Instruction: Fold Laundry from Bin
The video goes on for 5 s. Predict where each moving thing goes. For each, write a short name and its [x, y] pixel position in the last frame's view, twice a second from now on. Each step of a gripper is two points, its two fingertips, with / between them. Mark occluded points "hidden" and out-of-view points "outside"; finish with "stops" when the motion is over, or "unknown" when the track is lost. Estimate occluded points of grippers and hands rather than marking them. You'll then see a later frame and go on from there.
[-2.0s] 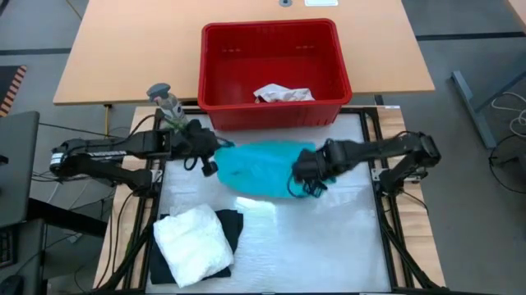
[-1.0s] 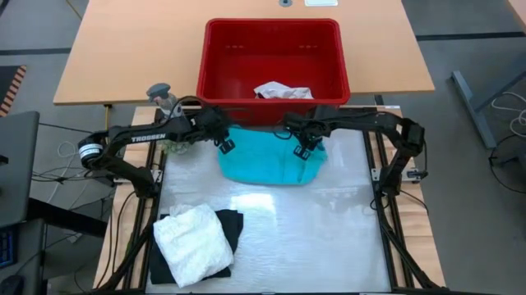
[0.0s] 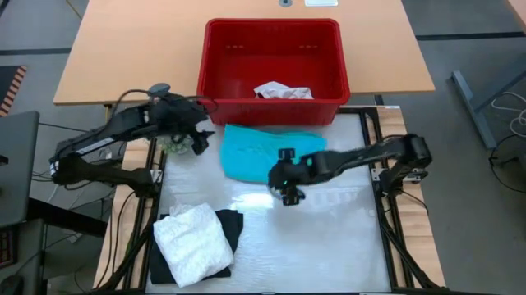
turquoise garment: [270, 155] [270, 155] [270, 155] [269, 156] [267, 156] [263, 160] [258, 163] [253, 167] stops
robot's left gripper: [207, 119]/[214, 131] [192, 119]/[200, 131] [190, 120]/[198, 132] [190, 120]/[198, 133] [192, 127]/[199, 138] [175, 131]/[183, 137] [195, 161]/[199, 164] [204, 157]/[208, 168] [208, 148]/[213, 161] [215, 153]/[217, 158] [219, 145]/[219, 145]
robot's right gripper: [276, 180]/[275, 167] [260, 181]/[260, 168] [259, 184]/[259, 171] [264, 180]/[265, 168] [259, 177]/[259, 177] [233, 163]/[234, 163] [229, 159]/[229, 159] [227, 155]/[227, 154] [226, 158]/[227, 157] [226, 159]/[226, 159] [239, 166]/[244, 159]

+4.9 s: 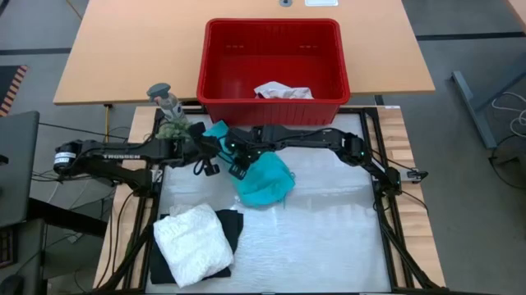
turquoise garment: [255, 166] [254, 166] [251, 163] [255, 162] [248, 167] [239, 202] [249, 208] [261, 190] [261, 179] [238, 229] [245, 205]
robot's left gripper: [219, 144]/[219, 144] [219, 143]/[219, 143] [222, 141]/[222, 141] [223, 143]/[223, 143] [218, 144]/[218, 144] [202, 176]/[202, 176] [213, 185]/[213, 185] [230, 155]/[230, 155] [220, 154]/[220, 154] [192, 202]/[192, 202] [222, 186]/[222, 186]
robot's right gripper: [238, 165]/[241, 159] [232, 174]/[241, 163] [233, 187]/[244, 178] [244, 192]/[256, 186] [254, 186]/[255, 186] [268, 209]/[268, 209] [280, 206]/[281, 206] [293, 178]/[294, 178] [292, 177]/[293, 177] [283, 233]/[283, 232] [297, 196]/[298, 196]

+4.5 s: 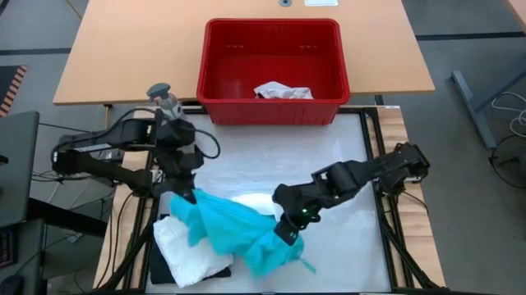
turquoise garment: [238, 229] [245, 205] [253, 181] [258, 162] [256, 160] [253, 157] [250, 156] [247, 157] [249, 161] stops
red plastic bin: [274, 72] [273, 68] [273, 64] stops
robot's left gripper: [192, 202]/[192, 202] [222, 186]/[222, 186] [232, 146]/[232, 146] [231, 129]/[232, 130] [234, 116]/[235, 118] [250, 121]/[250, 123] [253, 127]/[254, 129] [252, 130]/[253, 131] [255, 135]/[256, 136] [251, 138]/[252, 139] [234, 122]/[235, 124]
robot's right gripper: [283, 233]/[283, 232] [297, 196]/[298, 196] [293, 157]/[295, 156] [296, 145]/[305, 139] [308, 170]/[315, 162] [301, 168]/[308, 161] [293, 171]/[297, 165] [278, 166]/[279, 166] [294, 185]/[302, 185] [286, 176]/[288, 163] [267, 181]/[265, 168]

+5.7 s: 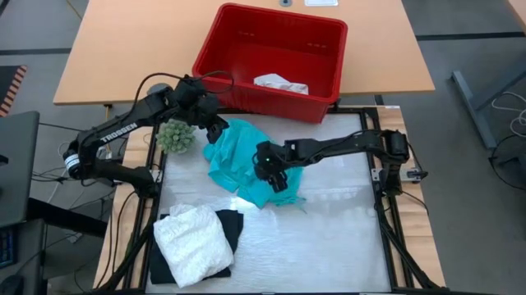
turquoise garment: [251, 163] [252, 163] [254, 162] [260, 157] [260, 157] [260, 157] [260, 157] [261, 155] [265, 152] stops
robot's left gripper: [227, 124]/[228, 126] [226, 125]/[227, 127] [226, 125]/[227, 127] [223, 129]/[224, 131] [216, 127]/[217, 129] [214, 125]/[215, 127] [212, 126]/[214, 127] [212, 126]/[214, 127] [213, 126]/[214, 127] [215, 143]/[215, 144] [221, 146]/[221, 148]
robot's right gripper: [261, 178]/[257, 166] [256, 173]/[255, 171] [290, 125]/[290, 125] [320, 122]/[324, 118] [276, 169]/[273, 160] [269, 205]/[261, 194] [265, 205]/[257, 195] [264, 184]/[263, 184] [305, 125]/[305, 124] [309, 122]/[314, 114] [310, 168]/[309, 159]

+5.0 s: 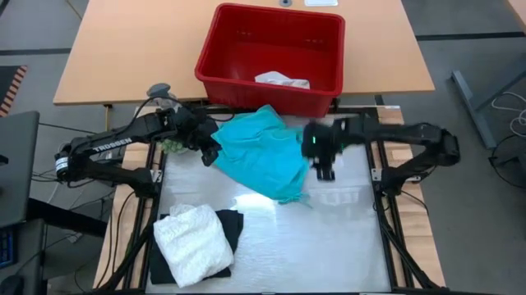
turquoise garment: [265, 152] [265, 152] [265, 151] [262, 157] [271, 181] [276, 192] [277, 193] [277, 193] [279, 187] stops
robot's left gripper: [221, 146]/[221, 148] [219, 143]/[221, 145] [218, 144]/[219, 145] [215, 146]/[216, 148] [214, 160]/[214, 162] [232, 165]/[232, 167] [245, 161]/[246, 162] [245, 160]/[246, 161] [245, 159]/[246, 160] [246, 158]/[246, 159] [249, 149]/[250, 150]
robot's right gripper: [310, 168]/[309, 159] [303, 202]/[297, 192] [296, 191]/[294, 187] [275, 192]/[276, 191] [284, 222]/[285, 221] [295, 214]/[303, 200] [288, 163]/[296, 151] [286, 157]/[293, 147] [297, 126]/[297, 126] [313, 129]/[323, 123] [314, 177]/[326, 179]

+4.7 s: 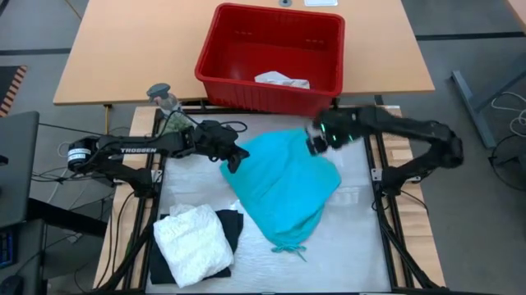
turquoise garment: [281, 184] [281, 184] [281, 184] [281, 184] [281, 184] [281, 182] [281, 181] [281, 181] [282, 181] [287, 169] [294, 150]
robot's left gripper: [249, 153]/[249, 155] [248, 146]/[249, 147] [249, 150]/[249, 150] [249, 150]/[249, 150] [249, 150]/[249, 151] [249, 149]/[249, 150] [258, 142]/[260, 143] [269, 137]/[277, 141] [275, 137]/[281, 142] [278, 147]/[278, 147] [276, 121]/[276, 121]
robot's right gripper: [316, 147]/[328, 143] [319, 192]/[332, 195] [322, 188]/[335, 192] [339, 174]/[352, 179] [325, 190]/[336, 197] [324, 179]/[332, 187] [329, 183]/[331, 184] [323, 179]/[332, 186] [329, 178]/[331, 179] [324, 174]/[324, 174] [334, 141]/[334, 141]

